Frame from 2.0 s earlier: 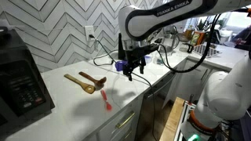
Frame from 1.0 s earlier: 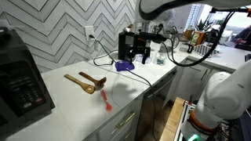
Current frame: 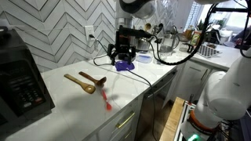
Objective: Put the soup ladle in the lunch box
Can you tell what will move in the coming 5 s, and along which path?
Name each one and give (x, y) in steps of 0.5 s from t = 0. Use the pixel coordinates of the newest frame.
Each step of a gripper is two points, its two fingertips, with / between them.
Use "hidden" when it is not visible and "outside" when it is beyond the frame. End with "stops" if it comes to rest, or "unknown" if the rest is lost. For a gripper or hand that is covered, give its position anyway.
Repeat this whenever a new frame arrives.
dark wooden soup ladle: (94, 80) (94, 80) (94, 80) (94, 80) (94, 80) (94, 80) (94, 80) (94, 80) (94, 78) (97, 70) (103, 68)
gripper: (129, 65)/(114, 66) (119, 57)/(106, 59) (112, 57)/(101, 60) (111, 57)/(100, 60) (103, 62)/(91, 65) (99, 69)/(88, 73) (97, 72)/(86, 77) (97, 76)/(91, 80) (94, 76)/(91, 77) (93, 67)/(90, 68) (104, 61)/(101, 62)

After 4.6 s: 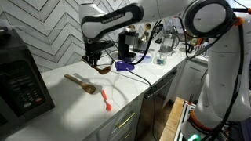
dark wooden soup ladle: (97, 68) (104, 68) (111, 67) (117, 62) (124, 57) (130, 54) (130, 56) (131, 57) (132, 58) (134, 56) (137, 53)
gripper: (96, 66)/(93, 67) (105, 61)/(102, 62) (109, 62)/(106, 63) (121, 56)/(119, 57) (130, 55)/(129, 56) (125, 52)/(125, 54) (119, 56)/(119, 57) (123, 58)/(123, 60) (132, 56)/(132, 57) (131, 56)/(131, 58) (138, 49)/(139, 51)

